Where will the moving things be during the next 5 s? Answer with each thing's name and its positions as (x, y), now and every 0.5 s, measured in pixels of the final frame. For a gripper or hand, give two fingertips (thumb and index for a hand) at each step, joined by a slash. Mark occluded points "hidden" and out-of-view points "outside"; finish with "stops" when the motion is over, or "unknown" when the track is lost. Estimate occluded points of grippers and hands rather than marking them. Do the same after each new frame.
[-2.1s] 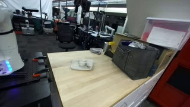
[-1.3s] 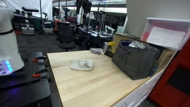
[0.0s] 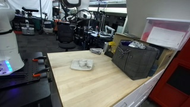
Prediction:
gripper: (82, 41)/(82, 38) (78, 51)/(80, 48) (78, 52)/(80, 48) (75, 57)/(78, 53) (77, 63)/(80, 58) (82, 65)/(85, 60) (80, 66)/(83, 61) (80, 67)/(84, 63) (82, 65)/(83, 64) (82, 62)/(82, 62) (83, 54)/(83, 54)

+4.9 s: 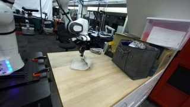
light grey towel: (82, 64) (83, 62) (83, 62) (83, 62) (83, 62) (82, 61) (81, 58) (80, 55) (81, 55) stops
white VR controller: hidden hidden hidden hidden (26, 43) (25, 43) (24, 40) (23, 40) hidden hidden hidden
human hand: outside outside outside outside (27, 42)/(29, 46) (26, 41)/(28, 46) (25, 39)/(27, 43) (23, 38)/(26, 43) outside outside outside
gripper: (82, 56)/(82, 56) (86, 51)/(86, 51) (88, 51)/(88, 51) (85, 53)/(85, 53) (86, 52)/(86, 52) (86, 50)/(86, 50) (83, 48)/(83, 48) (83, 44)/(84, 44) (86, 45)/(87, 45) (88, 48)/(89, 48) (88, 53)/(88, 53)

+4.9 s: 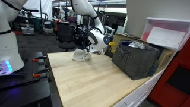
light grey towel: (82, 55) (81, 59) (80, 64) (80, 65) stops
gripper: (88, 52)/(88, 52) (86, 60)/(86, 60) (80, 71)/(81, 71) (75, 72)/(76, 73) (67, 61)/(73, 62) (66, 59)/(75, 60) (76, 61)/(82, 60) (81, 59)/(84, 56) (79, 60)/(80, 56) (81, 63)/(81, 60) (81, 62)/(81, 61)

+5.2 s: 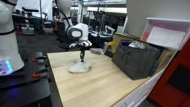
light grey towel: (80, 66) (82, 65) (86, 70) (86, 75) (86, 76) (86, 76) (86, 76) (86, 75) (88, 70) (90, 65) (90, 66)
gripper: (83, 62)/(83, 61) (89, 60)/(89, 60) (93, 65)/(93, 64) (81, 66)/(86, 66) (76, 58)/(84, 59) (79, 57)/(86, 56) (81, 63)/(87, 62) (83, 65)/(85, 64) (87, 59)/(88, 59) (94, 52)/(95, 52) (91, 54)/(94, 53)

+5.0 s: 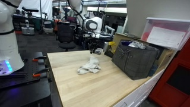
light grey towel: (90, 66) (90, 66) (90, 66) (90, 66) (90, 66) (90, 66) (90, 67) (90, 67) (92, 68) (95, 75) (95, 79)
gripper: (91, 54)/(94, 53) (74, 58)/(80, 58) (70, 64)/(75, 62) (71, 66)/(75, 63) (72, 67)/(76, 63) (85, 68)/(86, 63) (90, 70)/(89, 66) (91, 68)/(91, 68) (97, 67)/(97, 67) (100, 74)/(100, 73) (93, 71)/(96, 70)

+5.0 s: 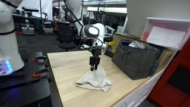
gripper: (93, 71)/(96, 70) (91, 66)/(95, 63) (95, 65)/(99, 62) (99, 69)/(101, 66) (102, 69)/(102, 68) (104, 68)/(104, 67) (110, 65)/(110, 65) (115, 63)/(115, 63) (117, 62)/(118, 61) (108, 61)/(112, 58) (98, 63)/(101, 59)

